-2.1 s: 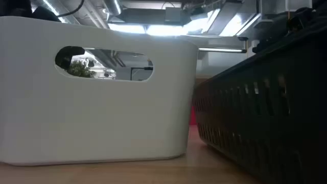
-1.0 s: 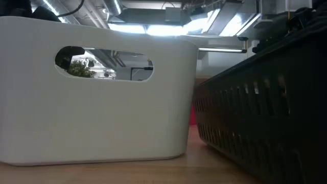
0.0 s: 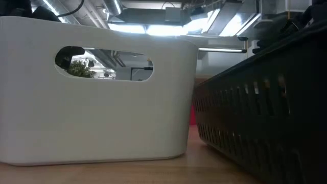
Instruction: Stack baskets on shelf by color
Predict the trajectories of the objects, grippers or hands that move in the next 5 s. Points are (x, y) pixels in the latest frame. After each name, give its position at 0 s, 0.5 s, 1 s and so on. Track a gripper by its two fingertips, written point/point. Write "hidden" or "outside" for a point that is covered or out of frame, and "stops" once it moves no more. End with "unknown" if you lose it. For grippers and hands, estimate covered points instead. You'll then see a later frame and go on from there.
white plastic bin with handle slot: hidden hidden hidden hidden hidden hidden hidden hidden hidden (268, 27) (246, 34)
left gripper: (66, 71)/(62, 68) (73, 51)/(70, 50) (88, 19)/(86, 20) stops
right gripper: (253, 51)/(258, 54) (255, 50)/(261, 53) (266, 55)/(278, 55) (282, 62)/(300, 61) (289, 76)/(311, 76) (297, 85)/(315, 85) (307, 89)/(317, 89) (306, 72)/(313, 72) (297, 35)/(302, 33) (274, 17)/(278, 15) (242, 32)/(245, 31)

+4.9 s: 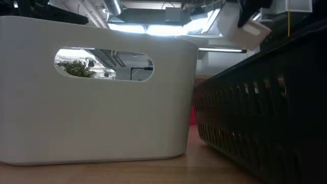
white plastic bin with handle slot: (244, 27) (251, 55) (253, 62) hidden hidden hidden hidden hidden hidden hidden hidden
black slotted basket: hidden hidden hidden hidden hidden hidden hidden hidden hidden (234, 50) (223, 50)
right gripper: (239, 27)/(242, 26) (251, 47)/(254, 46) (257, 57)/(261, 56) (257, 60)/(264, 60) (255, 58)/(266, 58) (255, 66)/(273, 66) (263, 85)/(279, 85) (272, 92)/(279, 92) (265, 65)/(271, 65) (253, 49)/(258, 49) (235, 52)/(239, 52)

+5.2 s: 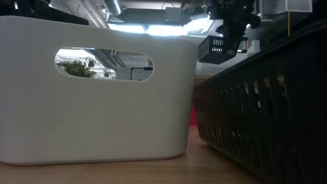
black slotted basket: (219, 50) (223, 65) (225, 67) stops
red slotted basket: hidden hidden hidden hidden hidden hidden hidden (261, 106) (261, 106) (263, 104) (258, 84)
left gripper: (88, 21)/(86, 23) (89, 27)/(86, 28) (89, 27)/(86, 28) (89, 27)/(86, 28) (89, 27)/(86, 28) (89, 27)/(86, 28) (89, 27)/(86, 28) (89, 27)/(86, 28) (89, 27)/(86, 28) (89, 27)/(86, 28) (89, 27)/(83, 32)
right gripper: (228, 53)/(231, 53) (231, 67)/(235, 67) (232, 52)/(235, 52) (239, 35)/(242, 33) (266, 12)/(271, 11) outside outside (255, 82)/(276, 82) (246, 91)/(264, 91) (245, 96)/(258, 96) (241, 85)/(247, 85)

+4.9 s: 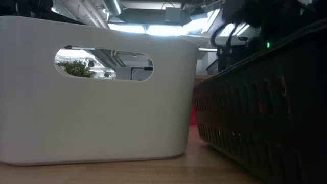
red slotted basket: (268, 100) (215, 21) (200, 47) (194, 60) (194, 65) (194, 66) (194, 66) (194, 66) (194, 66) (194, 66) hidden
left gripper: (89, 27)/(86, 28) (86, 30)/(71, 50) (86, 30)/(71, 50) (86, 30)/(71, 50) (86, 30)/(71, 50) (85, 30)/(71, 50) stops
right gripper: (250, 100)/(256, 100) (203, 27)/(207, 26) (198, 46)/(202, 45) (196, 54)/(200, 53) (195, 55)/(200, 53) (192, 59)/(199, 57) (188, 66)/(199, 65) (186, 75)/(197, 73) (185, 84)/(196, 82) (186, 100)/(197, 100) (190, 108)/(195, 108)

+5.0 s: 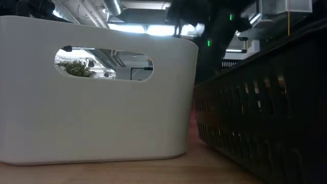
red slotted basket: (189, 106) (154, 15) (168, 26) (181, 37) (195, 49) (195, 57) (195, 64) (195, 64) (195, 64) hidden hidden
left gripper: (83, 31)/(71, 51) (83, 31)/(71, 51) (82, 31)/(71, 51) (81, 32)/(71, 52) (81, 32)/(71, 52) (80, 34)/(71, 53) (80, 37)/(69, 56) (82, 57)/(62, 68) (92, 84)/(82, 84) (88, 69)/(80, 69) (83, 53)/(78, 53)
right gripper: (190, 108)/(195, 108) (150, 27)/(154, 26) (166, 36)/(170, 35) (182, 45)/(186, 44) (198, 54)/(201, 53) (199, 49)/(202, 47) (203, 42)/(208, 40) (233, 21)/(246, 22) (268, 27)/(282, 27) (238, 55)/(253, 55) (209, 83)/(224, 83)

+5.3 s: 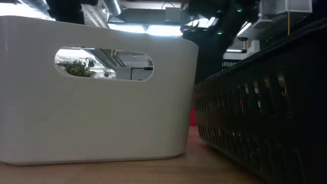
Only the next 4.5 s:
white plastic bin with handle slot: (97, 92) (97, 92) (97, 92) (89, 90) (84, 89) stops
red slotted basket: (195, 111) (195, 111) (195, 112) (176, 64) (181, 13) (191, 30) (193, 52) (195, 58) (195, 60) (195, 62)
left gripper: (81, 43)/(77, 43) (85, 53)/(82, 53) (87, 53)/(84, 53) (88, 52)/(85, 52) (89, 51)/(87, 51) (78, 50)/(76, 50) (73, 50)/(71, 51) (75, 49)/(72, 50) (71, 46)/(58, 52) (68, 43)/(47, 53)
right gripper: (192, 100)/(207, 100) (185, 96)/(195, 96) (189, 109)/(195, 109) (182, 67)/(186, 67) (188, 17)/(191, 16) (196, 31)/(199, 30) (199, 52)/(201, 51) (200, 54)/(203, 53) (214, 28)/(222, 28) (226, 7)/(237, 8)

